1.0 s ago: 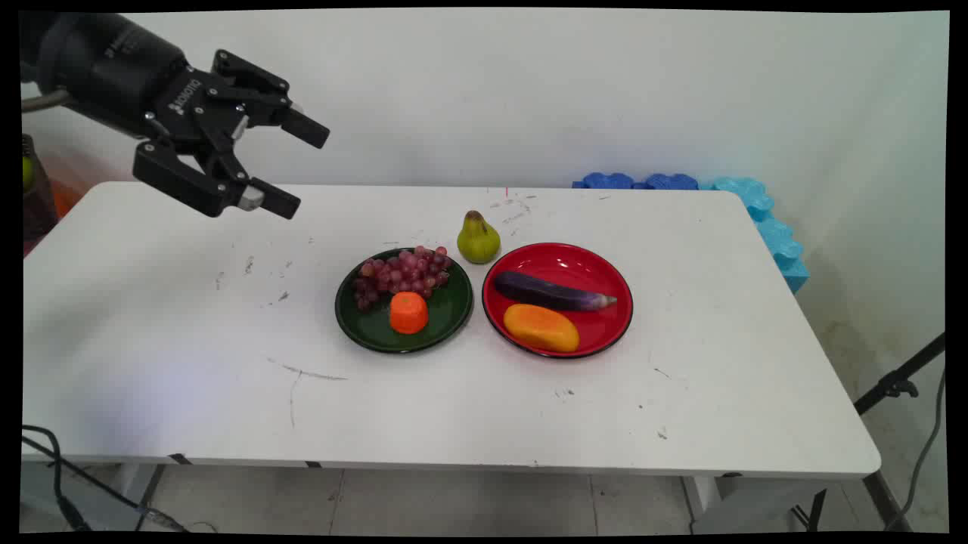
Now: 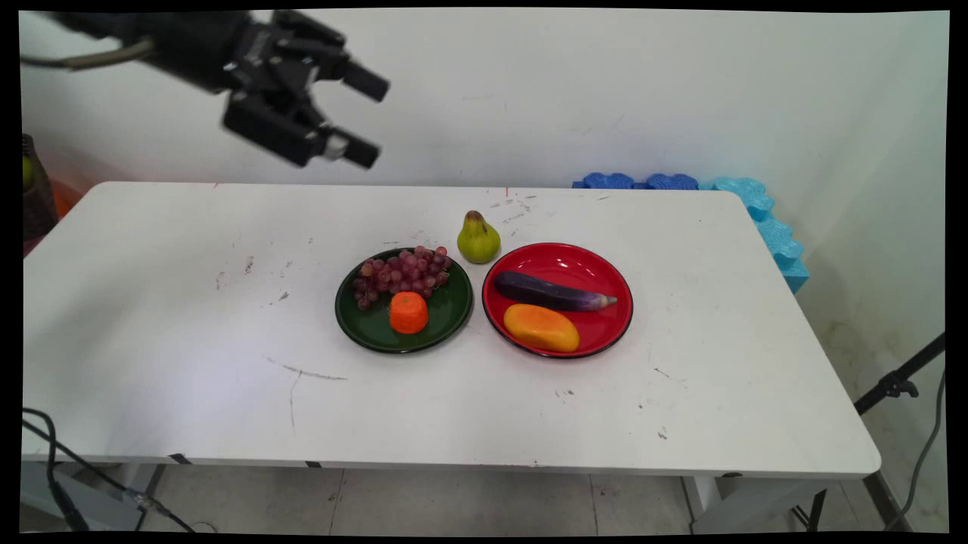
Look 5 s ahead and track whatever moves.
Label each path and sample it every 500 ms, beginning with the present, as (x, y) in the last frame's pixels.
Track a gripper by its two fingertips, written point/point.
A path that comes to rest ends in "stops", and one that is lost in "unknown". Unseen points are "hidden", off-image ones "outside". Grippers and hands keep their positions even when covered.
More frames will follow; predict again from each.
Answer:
purple eggplant: (552, 293) (552, 293) (552, 293) (552, 293) (552, 293) (552, 293) (552, 293) (553, 291) (556, 282) (556, 271) (546, 252)
black two-finger gripper: (383, 92)/(374, 157) (454, 68)/(455, 125) (519, 91)/(528, 147) (538, 145)/(545, 195) (557, 200)/(562, 243) (564, 239)/(570, 279) (569, 266)/(576, 301) (573, 275)/(579, 306) (580, 269)/(584, 292) (584, 261)/(587, 278) (578, 243)/(581, 260)

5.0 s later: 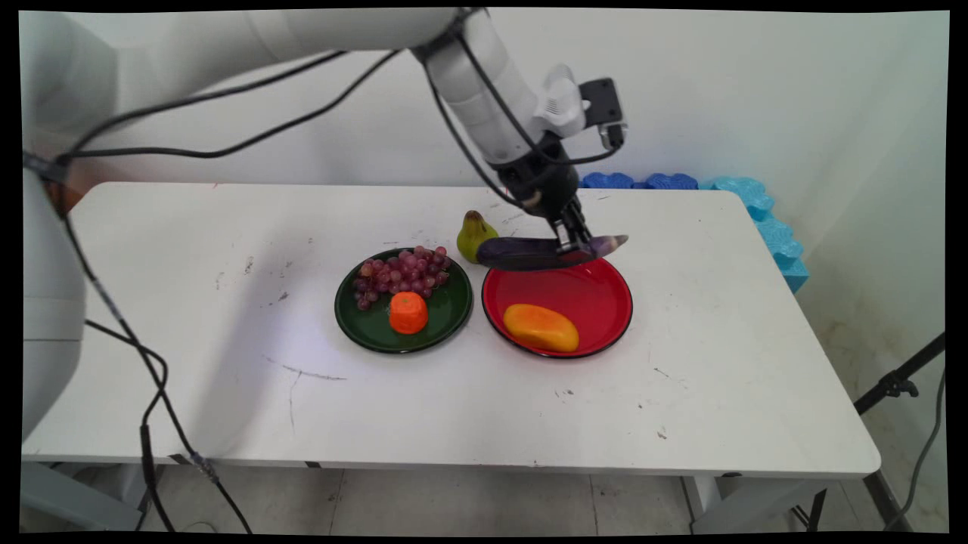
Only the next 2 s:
purple eggplant: (546, 252) (502, 301) (469, 370) (468, 402) (467, 422)
black two-finger gripper: (578, 243)/(581, 260) (533, 289)/(532, 310) (501, 361)/(496, 382) (499, 394)/(493, 418) (498, 414)/(492, 440)

